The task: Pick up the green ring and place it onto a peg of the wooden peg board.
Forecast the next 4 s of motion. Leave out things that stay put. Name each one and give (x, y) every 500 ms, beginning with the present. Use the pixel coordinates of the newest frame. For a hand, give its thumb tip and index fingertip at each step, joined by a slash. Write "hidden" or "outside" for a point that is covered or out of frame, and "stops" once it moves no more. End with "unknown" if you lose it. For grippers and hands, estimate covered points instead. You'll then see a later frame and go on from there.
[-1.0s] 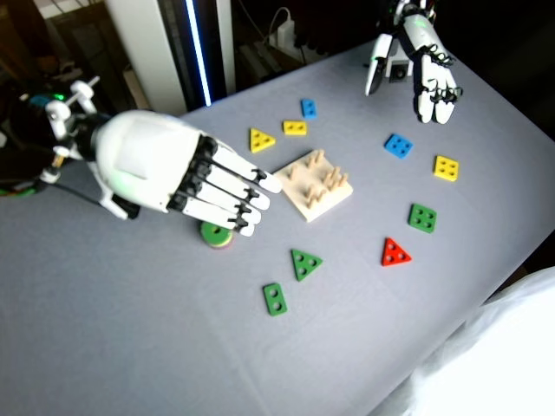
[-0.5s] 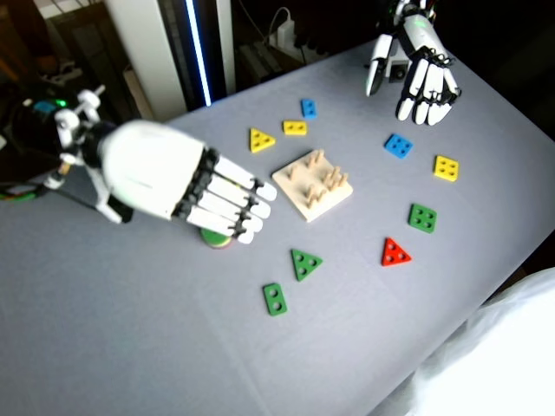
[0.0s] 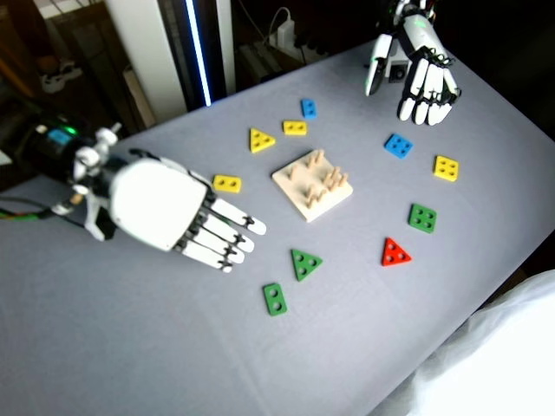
left robot hand: (211, 191)/(264, 231) (206, 211)/(255, 244) (206, 219)/(242, 244) (216, 211)/(247, 233) (259, 174)/(289, 188) (272, 167)/(303, 177) (285, 159)/(316, 167) (298, 151)/(329, 159) (311, 142)/(341, 151)

